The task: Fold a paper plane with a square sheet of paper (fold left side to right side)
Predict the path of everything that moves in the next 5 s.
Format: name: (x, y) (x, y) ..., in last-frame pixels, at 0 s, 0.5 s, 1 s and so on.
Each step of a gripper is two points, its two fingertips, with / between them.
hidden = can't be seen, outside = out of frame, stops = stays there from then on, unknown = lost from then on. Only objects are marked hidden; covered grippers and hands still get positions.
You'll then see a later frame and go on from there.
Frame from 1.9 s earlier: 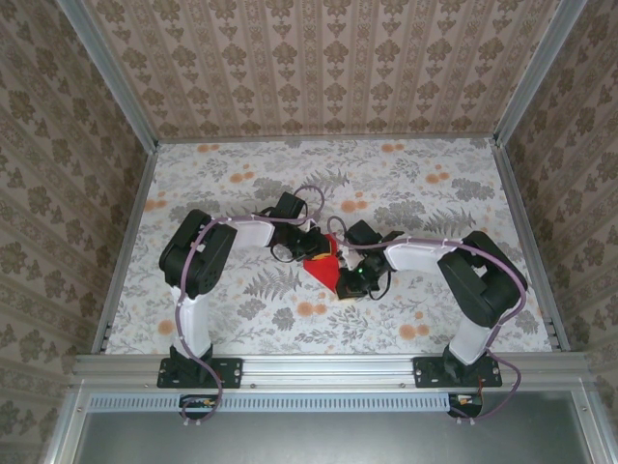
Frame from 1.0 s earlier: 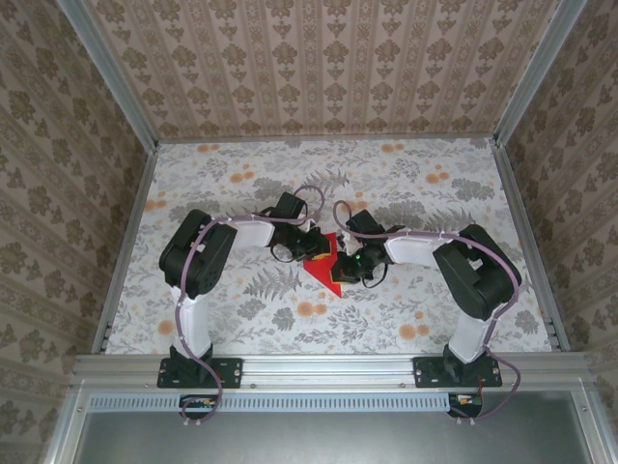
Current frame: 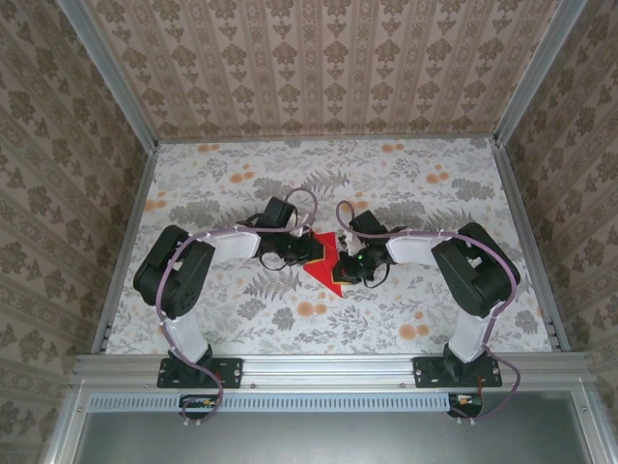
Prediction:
robot's left gripper: (323, 258)/(325, 257) (327, 265)/(329, 264) (327, 266)/(328, 265) (326, 263)/(326, 263) (321, 254)/(322, 253) (316, 245)/(316, 245) (310, 236)/(311, 236) (306, 232)/(308, 231) (294, 217)/(301, 214) (291, 241)/(301, 236) (312, 248)/(321, 243)
robot's right gripper: (334, 281)/(335, 281) (334, 281)/(335, 281) (335, 282)/(335, 282) (335, 282)/(335, 282) (335, 282)/(335, 282) (335, 282)/(335, 282) (335, 282)/(335, 282) (335, 282)/(335, 282) (334, 278)/(337, 279) (339, 249)/(352, 252) (342, 250)/(358, 253)

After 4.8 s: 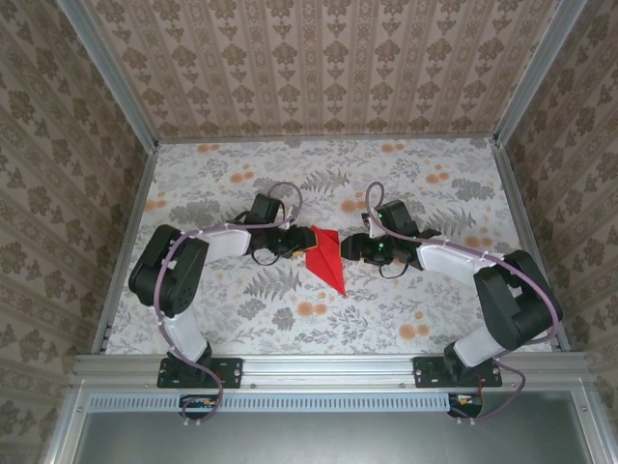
red paper: (325, 256) (326, 253) (324, 242) (318, 201) (323, 201) (324, 200) (328, 202) (334, 206) hidden (340, 252) (340, 259)
robot's left gripper: (307, 249)/(316, 244) (321, 244)/(327, 241) (323, 229)/(323, 229) (314, 183)/(314, 182) (317, 181)/(317, 180) (317, 180)/(318, 180) (307, 187)/(315, 181) (256, 194)/(271, 189) (236, 200)/(253, 193) (236, 205)/(253, 197) (260, 228)/(275, 218)
robot's right gripper: (340, 252)/(355, 255) (349, 244)/(370, 250) (357, 237)/(376, 246) (343, 233)/(353, 242) (332, 224)/(335, 231) (334, 213)/(335, 216) (338, 221)/(338, 222) (348, 236)/(349, 236) (358, 243)/(359, 242) (347, 269)/(350, 262) (335, 283)/(354, 264)

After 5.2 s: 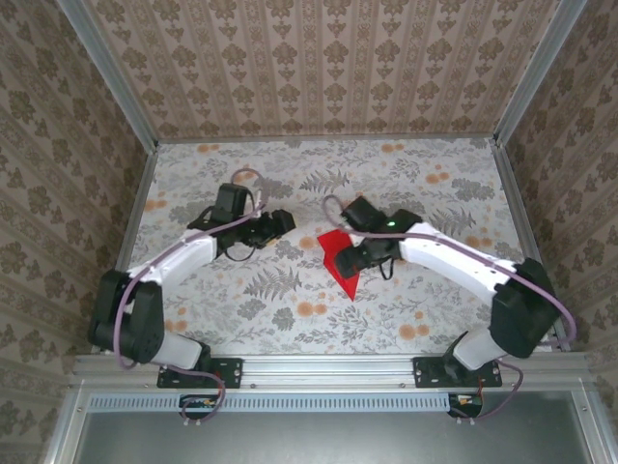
red paper: (341, 261) (343, 260) (341, 264) (339, 268) (339, 269) (339, 270) (336, 274) (332, 271) (328, 259) stops
robot's left gripper: (280, 235)/(294, 226) (321, 242)/(333, 236) (328, 243)/(328, 243) (326, 247)/(326, 247) (327, 246)/(327, 246) (326, 249)/(326, 249) (313, 247)/(327, 247) (308, 248)/(328, 257) (317, 272)/(338, 286) (317, 272)/(336, 287) (320, 273)/(330, 282)
robot's right gripper: (344, 268)/(370, 254) (362, 243)/(389, 249) (361, 238)/(379, 242) (346, 236)/(356, 239) (340, 244)/(346, 247) (342, 245)/(345, 246) (350, 251)/(350, 251) (343, 249)/(343, 249) (343, 241)/(343, 242) stops

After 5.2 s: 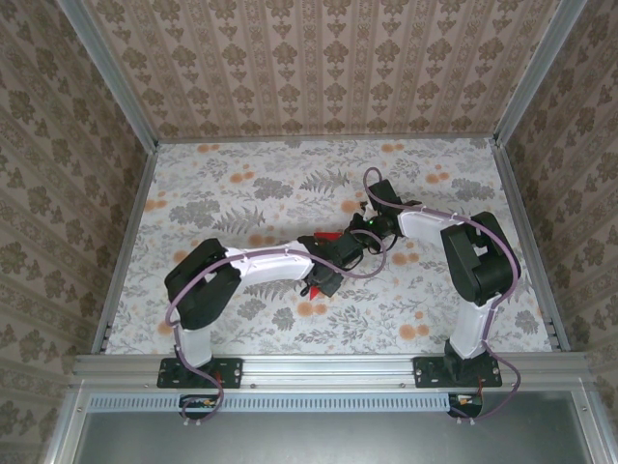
red paper: (329, 257) (330, 256) (330, 254) (329, 251) (329, 250) (329, 248) (328, 247) stops
robot's left gripper: (320, 276)/(328, 283) (322, 279)/(326, 282) (324, 276)/(326, 277) (328, 269)/(329, 270) (330, 268)/(331, 268) (332, 264)/(332, 264) (329, 263)/(330, 263) (329, 263)/(330, 263) (327, 264)/(327, 264) (327, 263)/(327, 263) (325, 263)/(329, 258)
robot's right gripper: (343, 243)/(343, 243) (344, 243)/(344, 243) (349, 227)/(361, 233) (366, 237)/(386, 245) (354, 245)/(373, 252) (342, 248)/(359, 253) (336, 245)/(351, 251) (333, 242)/(345, 248) (327, 240)/(338, 245) stops

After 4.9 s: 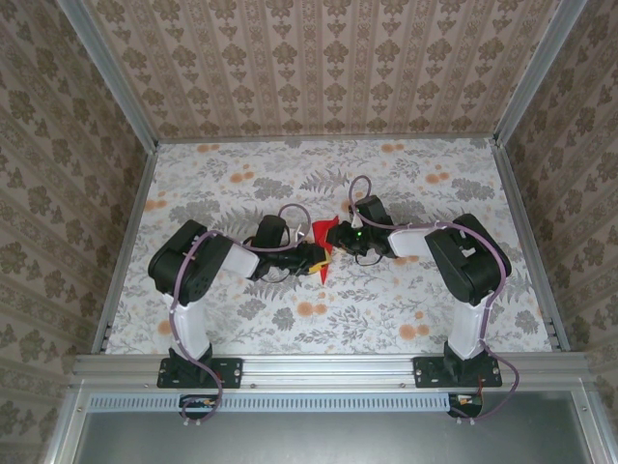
robot's left gripper: (325, 264)/(329, 260) (316, 260)/(322, 253) (320, 255)/(325, 249) (321, 250)/(321, 249) (318, 248)/(319, 248) stops
robot's right gripper: (326, 241)/(333, 245) (326, 241)/(333, 245) (326, 241)/(334, 245) (326, 241)/(334, 245) (327, 238)/(338, 244) (322, 227)/(335, 235) (321, 228)/(335, 236) (322, 228)/(336, 236) (322, 228)/(336, 236) stops

